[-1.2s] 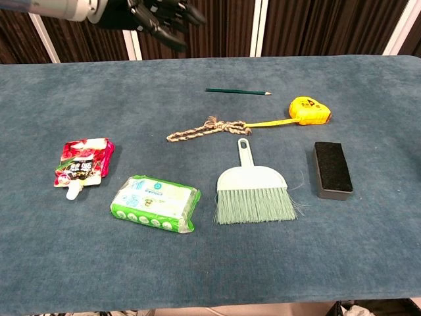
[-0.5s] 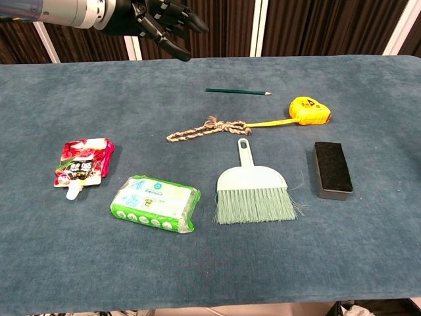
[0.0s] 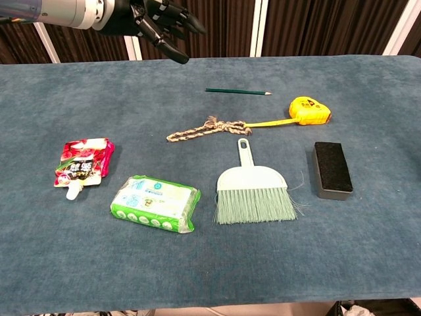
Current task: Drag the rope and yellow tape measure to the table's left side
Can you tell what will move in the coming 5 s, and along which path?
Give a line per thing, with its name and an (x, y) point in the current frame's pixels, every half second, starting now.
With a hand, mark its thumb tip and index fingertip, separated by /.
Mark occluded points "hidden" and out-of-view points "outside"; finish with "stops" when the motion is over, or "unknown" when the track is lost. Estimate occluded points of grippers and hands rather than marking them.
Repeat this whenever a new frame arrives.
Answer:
braided rope: (212, 129) (212, 129) (212, 129) (212, 129) (212, 129) (212, 129) (212, 129) (212, 129) (212, 129) (209, 128) (202, 117)
five-fingered robot hand: (186, 61)/(205, 32) (142, 82)/(164, 47) (126, 125)/(140, 99) (142, 138)/(151, 117) (160, 137)/(166, 120) (167, 141)/(172, 128) (168, 142)/(174, 130) (170, 143)/(174, 133) (168, 143)/(171, 134) (163, 139)/(167, 131) (156, 121)/(160, 114)

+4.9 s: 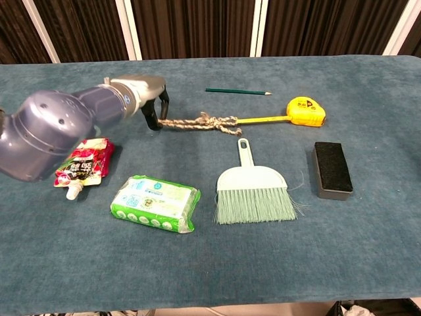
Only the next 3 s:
braided rope: (203, 122) (184, 98) (118, 81) (38, 81) (6, 94) (17, 92) (54, 114)
yellow tape measure: (303, 113) (284, 110) (219, 103) (147, 100) (104, 105) (91, 108) (91, 109)
five-fingered robot hand: (158, 128)/(162, 120) (135, 95)/(141, 87) (82, 72)/(90, 62) outside outside outside (30, 96)/(53, 35)

